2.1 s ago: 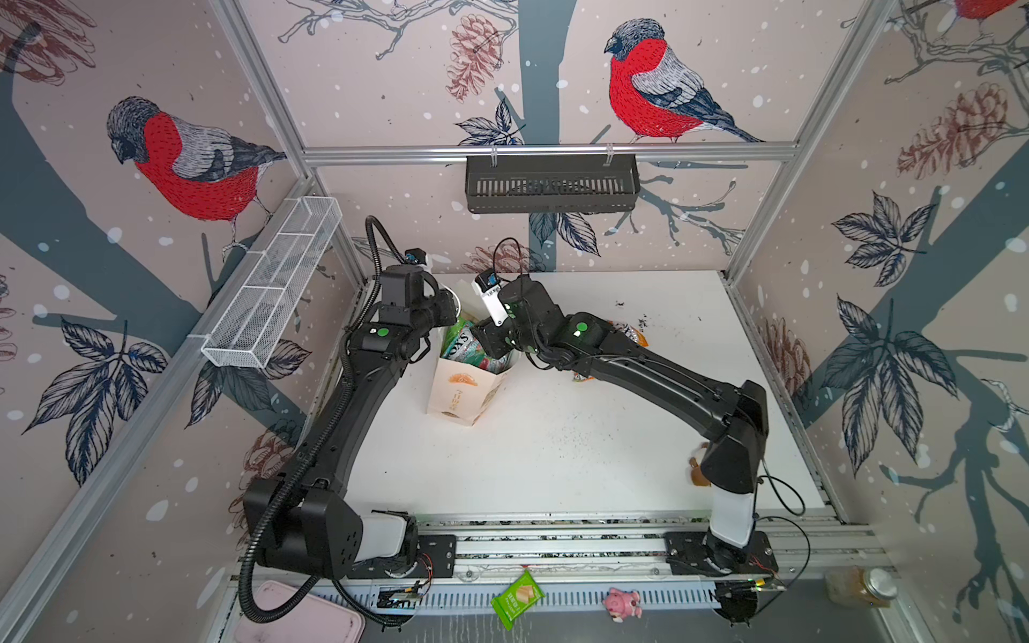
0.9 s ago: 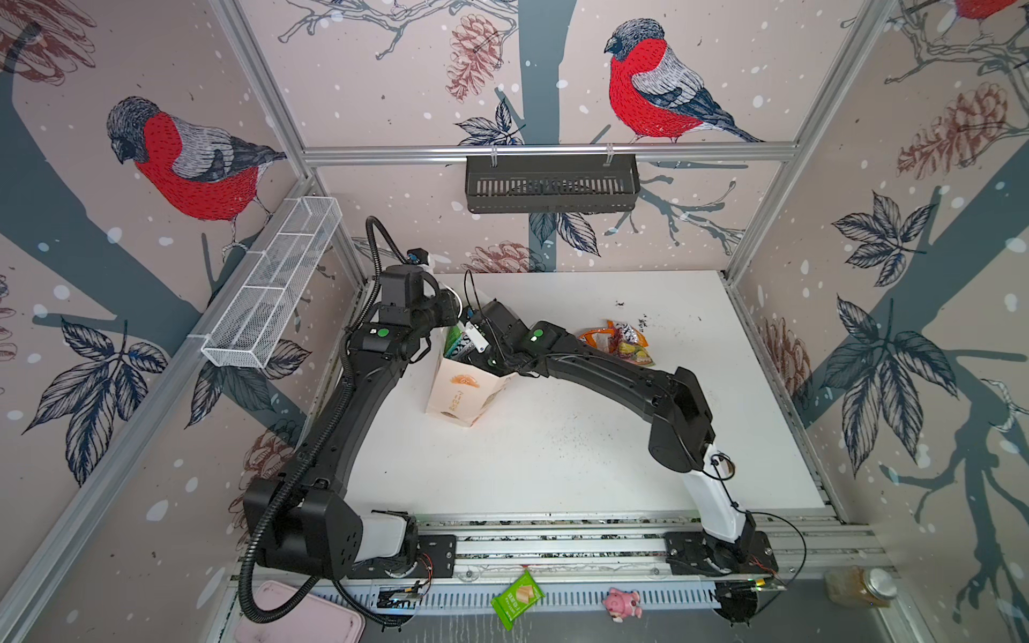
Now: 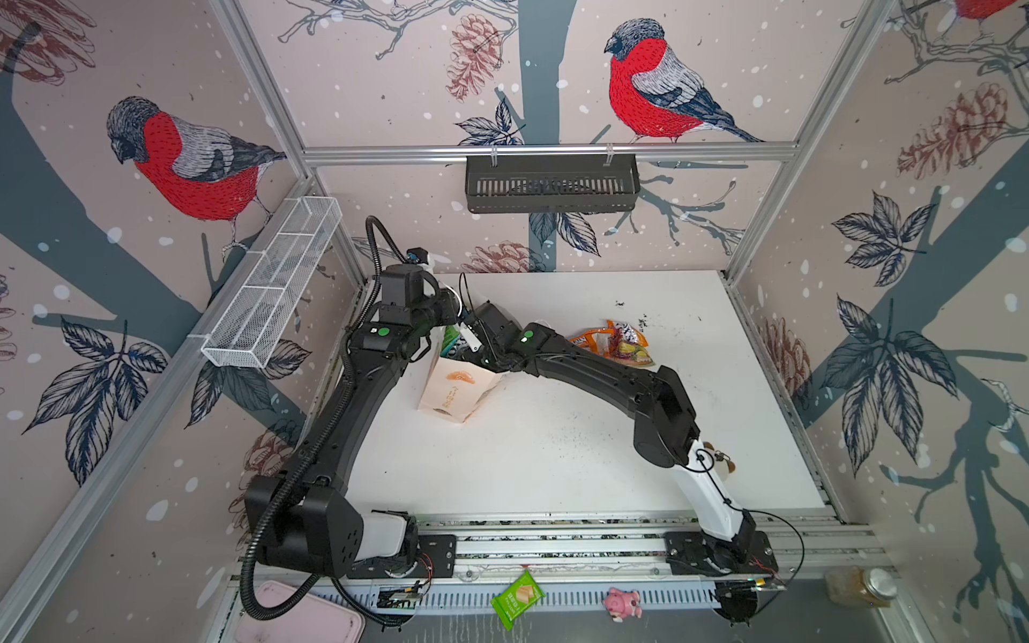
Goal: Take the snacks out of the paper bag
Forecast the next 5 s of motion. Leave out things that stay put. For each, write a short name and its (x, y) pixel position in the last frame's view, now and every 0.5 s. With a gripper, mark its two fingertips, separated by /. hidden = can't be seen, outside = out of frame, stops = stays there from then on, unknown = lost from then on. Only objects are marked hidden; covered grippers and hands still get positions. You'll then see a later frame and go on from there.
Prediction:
teal Fox's candy packet: (461, 350) (465, 346) (470, 339) (475, 329) (481, 318) (489, 307) (497, 296) (504, 287) (511, 278) (525, 267) (541, 270)
robot's right gripper: (466, 359)/(468, 358) (474, 351)/(475, 350) (482, 337)/(483, 336) (485, 327)/(486, 326) (491, 315)/(492, 314) (500, 305)/(502, 305) (514, 297)/(515, 297) (518, 291)/(519, 290) (521, 279)/(523, 279) (534, 270)/(536, 269) (548, 274)/(550, 274)

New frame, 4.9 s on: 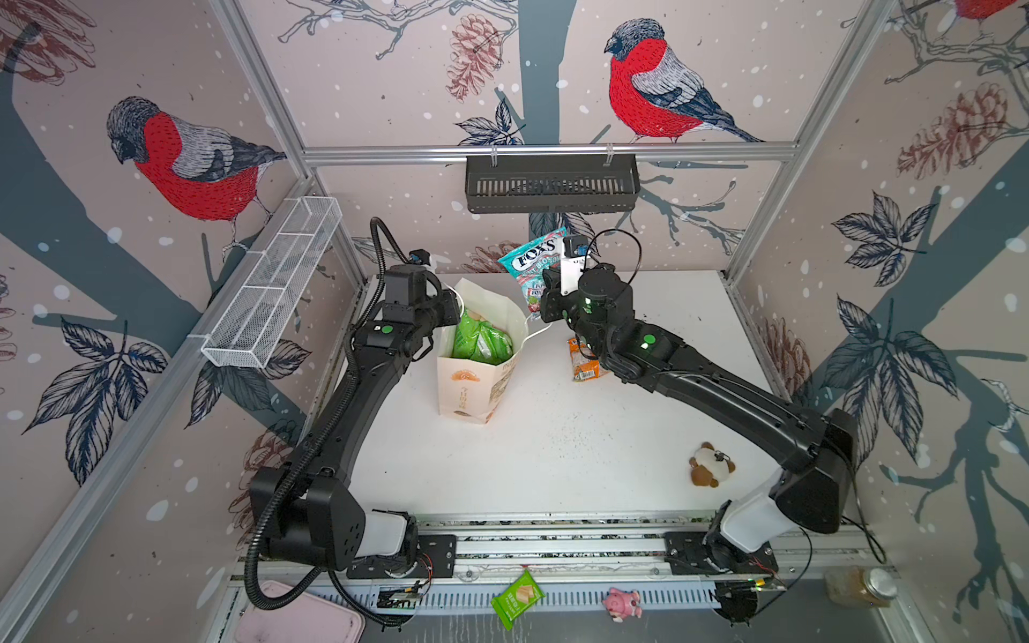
teal Fox's candy packet: (537, 270) (554, 271) (570, 274) (589, 278) (593, 292) (599, 307) (592, 326) (587, 337) stops
robot's right gripper: (546, 273)/(548, 273) (562, 272)/(564, 272) (578, 275)/(579, 274) (597, 278)/(598, 278) (601, 287)/(602, 287) (606, 300)/(607, 301) (596, 318)/(597, 318) (592, 330)/(593, 330) (591, 330)/(592, 330) (589, 330)/(591, 330) (582, 330)/(594, 332)

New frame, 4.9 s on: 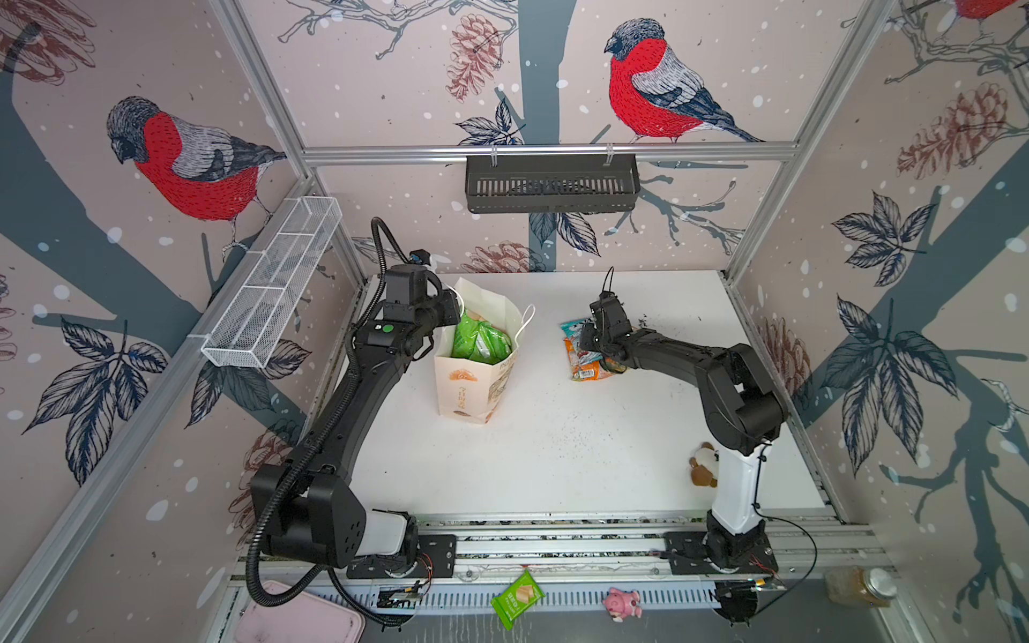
robot's right gripper: (584, 330)/(593, 332) (574, 329)/(597, 332) (570, 319)/(598, 323) (571, 314)/(606, 318) (576, 318)/(612, 322) (583, 331)/(618, 332) (586, 334)/(619, 332) (578, 316)/(613, 311) (541, 303)/(577, 292) (499, 303)/(535, 284) (476, 326)/(508, 301)

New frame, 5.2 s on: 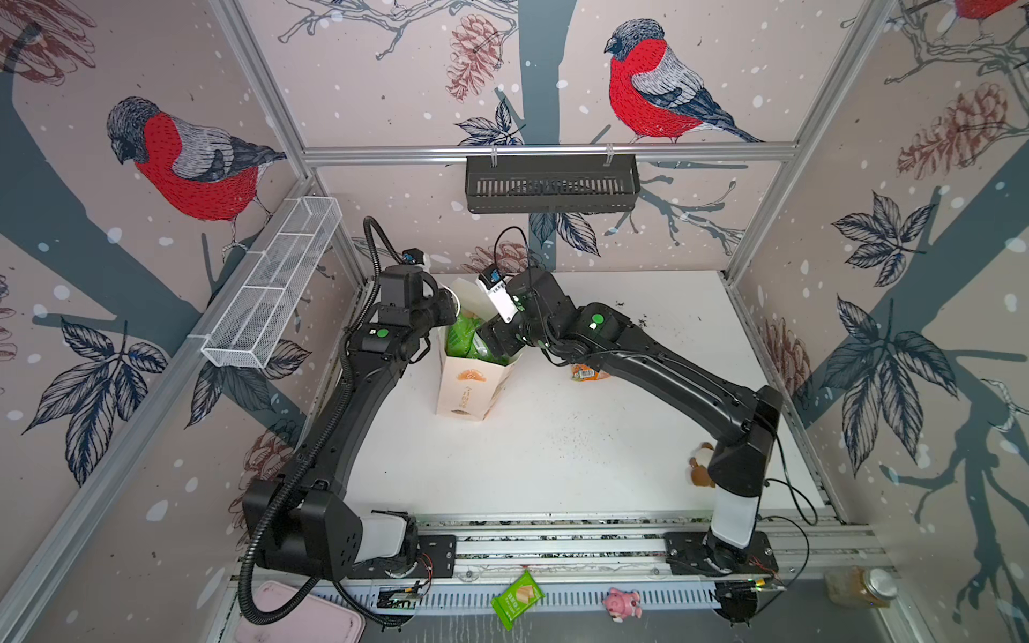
paper bag: (476, 350) (474, 350) (470, 353) (460, 356) (460, 360) (461, 362) (461, 363) (458, 363) (459, 363) (464, 361) (473, 358)
robot's left gripper: (445, 296)/(445, 296) (444, 297)/(444, 296) (437, 293)/(438, 293) (445, 294)/(445, 294) (451, 295)/(451, 294) (453, 295)/(454, 295) (458, 296)/(459, 296) (460, 296)/(461, 296) (461, 297)/(462, 297) (466, 296)/(467, 296) (471, 296)/(472, 296)
robot's right gripper: (478, 331)/(507, 309) (481, 345)/(505, 326) (481, 356)/(506, 340) (482, 360)/(506, 345) (473, 362)/(492, 350) (464, 366)/(486, 353) (458, 371)/(484, 357) (458, 370)/(478, 361) (476, 360)/(478, 360) (486, 355)/(486, 355) (497, 327)/(497, 327)

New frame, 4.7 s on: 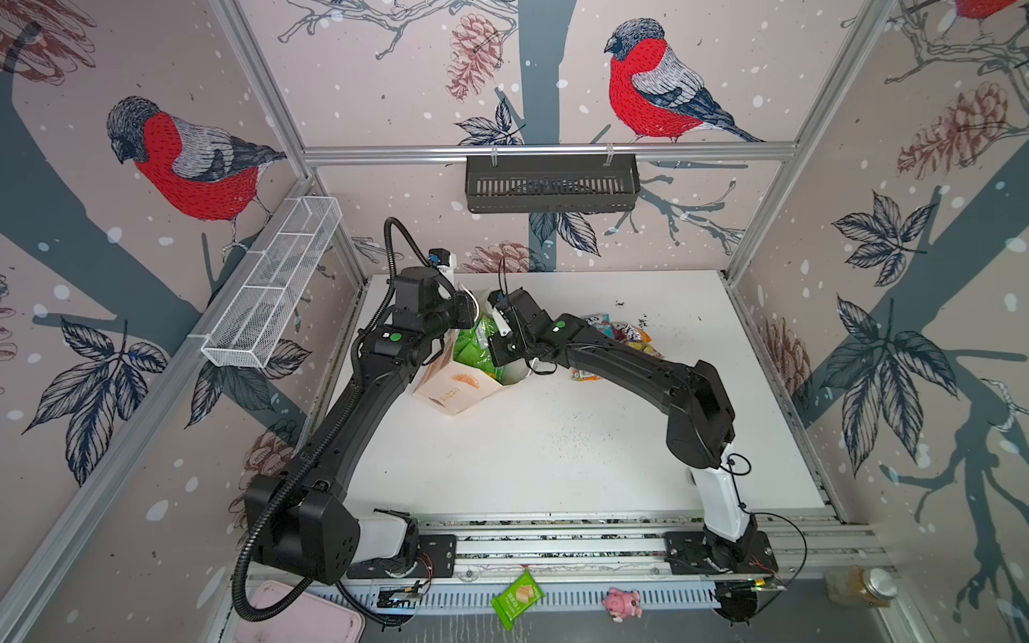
robot's left gripper: (470, 296)/(470, 296) (471, 296)/(472, 296) (471, 296)/(472, 296) (471, 299)/(471, 299) (470, 300)/(471, 300) (473, 299)/(473, 299) (480, 303)/(481, 303) (491, 306)/(491, 306) stops
robot's right gripper: (491, 343)/(491, 343) (498, 319)/(498, 319) (491, 331)/(507, 326) (483, 331)/(495, 328) (487, 332)/(488, 332) (499, 328)/(502, 327) (491, 364)/(500, 361) (484, 357)/(507, 349) (482, 344)/(510, 341) (501, 343)/(501, 343) (503, 336)/(503, 336)

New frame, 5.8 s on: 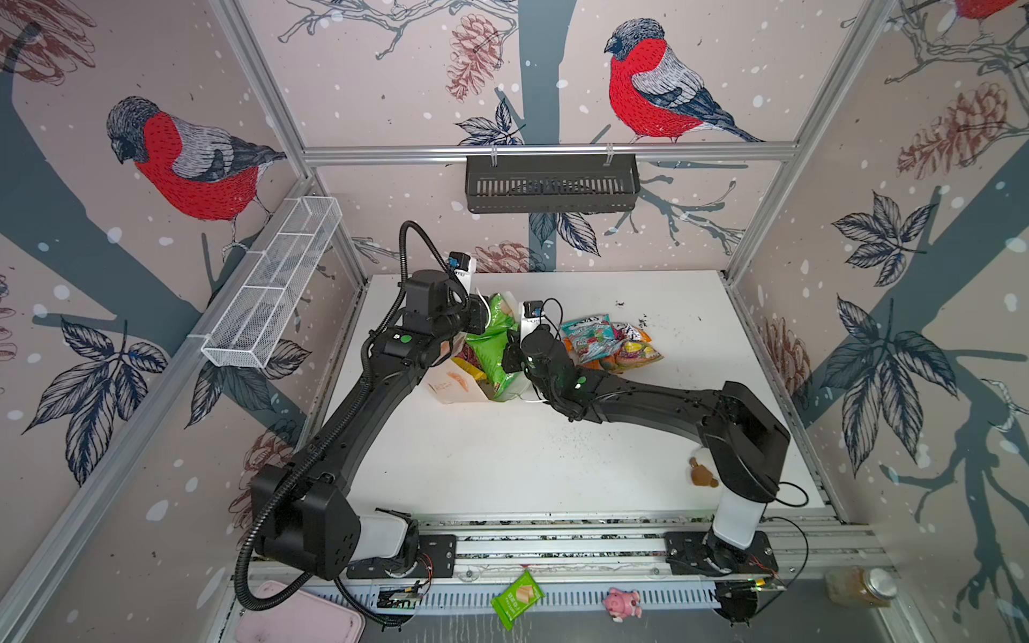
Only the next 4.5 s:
paper bag: (479, 357) (479, 355) (478, 357) (474, 360) (473, 361) (475, 363) (478, 366) (484, 369) (487, 371) (492, 373)
large green chip bag: (494, 344) (497, 339) (500, 333) (499, 330) (493, 326) (493, 322) (498, 316) (503, 308) (506, 303) (510, 296)
robot's right gripper: (509, 329)/(509, 329) (512, 325)/(513, 325) (513, 318)/(513, 318) (509, 316)/(509, 316) (501, 312)/(501, 312) (500, 304)/(500, 304) (509, 299)/(509, 298) (516, 290)/(517, 290) (521, 285)/(521, 285) (531, 280)/(531, 280)

